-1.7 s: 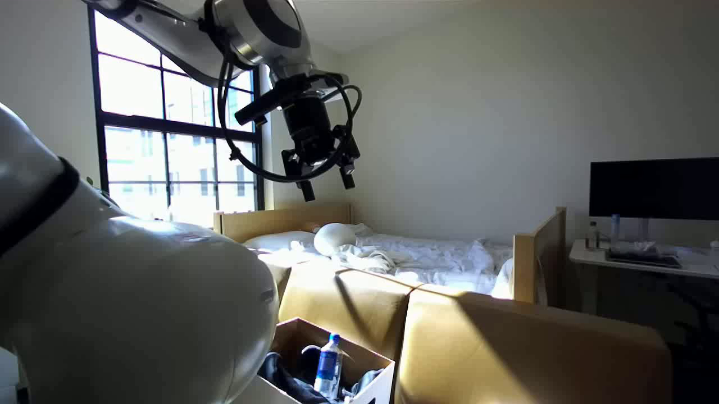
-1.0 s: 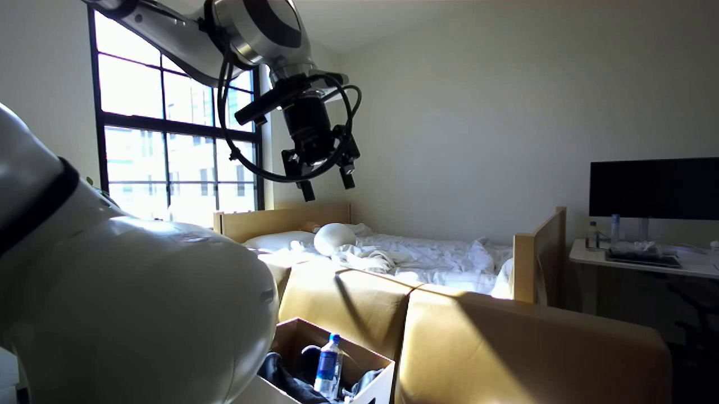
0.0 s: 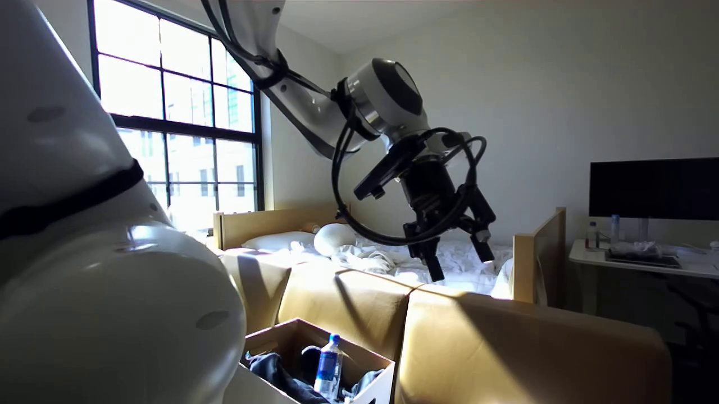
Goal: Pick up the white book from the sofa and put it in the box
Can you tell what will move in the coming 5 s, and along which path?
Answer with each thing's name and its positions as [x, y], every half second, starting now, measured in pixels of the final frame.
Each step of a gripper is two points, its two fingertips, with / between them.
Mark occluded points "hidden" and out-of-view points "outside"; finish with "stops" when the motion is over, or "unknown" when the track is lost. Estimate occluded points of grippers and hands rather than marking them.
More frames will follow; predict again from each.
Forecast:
gripper: [488, 261]/[444, 280] [542, 290]/[489, 308] [556, 297]/[495, 305] [623, 307]/[549, 285] [624, 360]/[577, 331] outside/[559, 387] outside/[581, 397] outside outside outside outside

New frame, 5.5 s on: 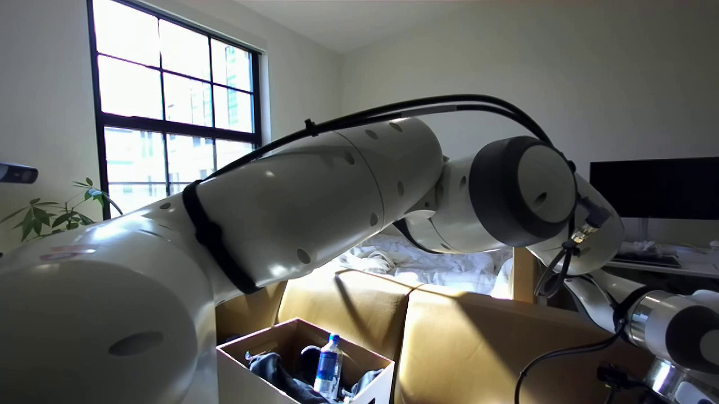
gripper: outside outside outside outside outside outside outside outside [626, 360]/[625, 359] outside outside

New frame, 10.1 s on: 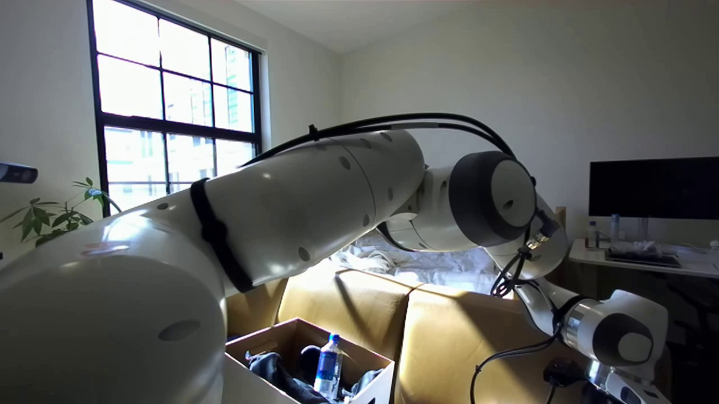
white book: hidden hidden hidden [567, 403] [559, 387] [548, 368] [501, 303] [438, 290] [431, 290] [411, 281] [381, 278]
gripper: outside outside outside outside outside [550, 339]/[550, 339] [497, 274]/[497, 273] [432, 262]/[432, 262] [425, 262]/[425, 262] [396, 251]/[396, 251] [367, 248]/[367, 249]

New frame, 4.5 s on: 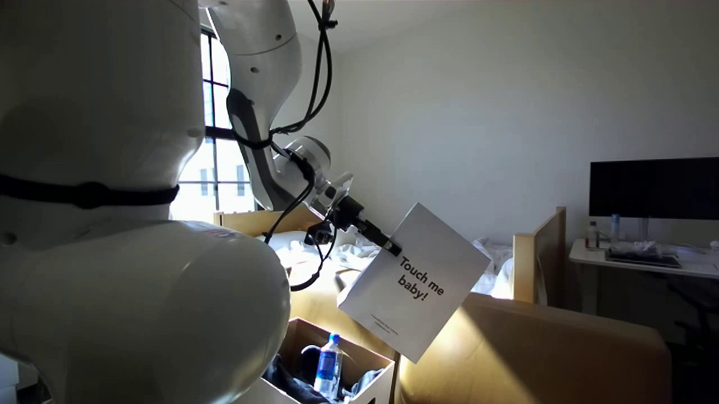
white book: [413, 282] [383, 278] [361, 294] [346, 295] [340, 310] [335, 329] [336, 346] [324, 347] [314, 346] stops
gripper: [400, 252]/[400, 252] [367, 246]/[367, 246] [348, 281]/[348, 281] [335, 279]/[335, 280] [318, 261]/[318, 261] [342, 288]/[342, 288] [344, 310]/[344, 310] [327, 315]/[326, 316] [308, 311]/[304, 315] [315, 293]/[306, 300] [330, 251]/[323, 255]

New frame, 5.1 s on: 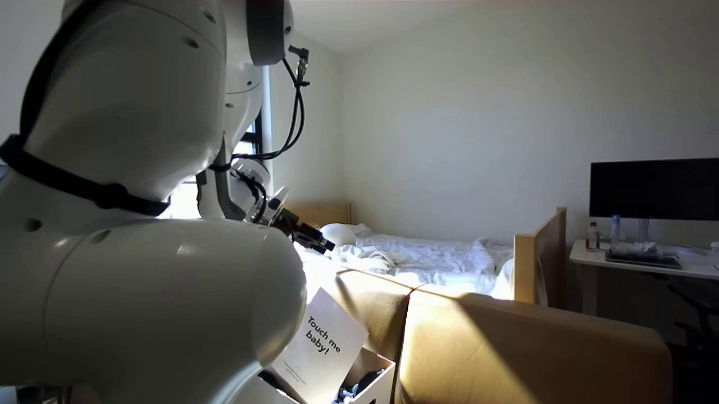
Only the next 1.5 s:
gripper: [333, 247]/[326, 250] [353, 252]/[342, 246] [410, 298]/[384, 289] [483, 354]/[441, 347]

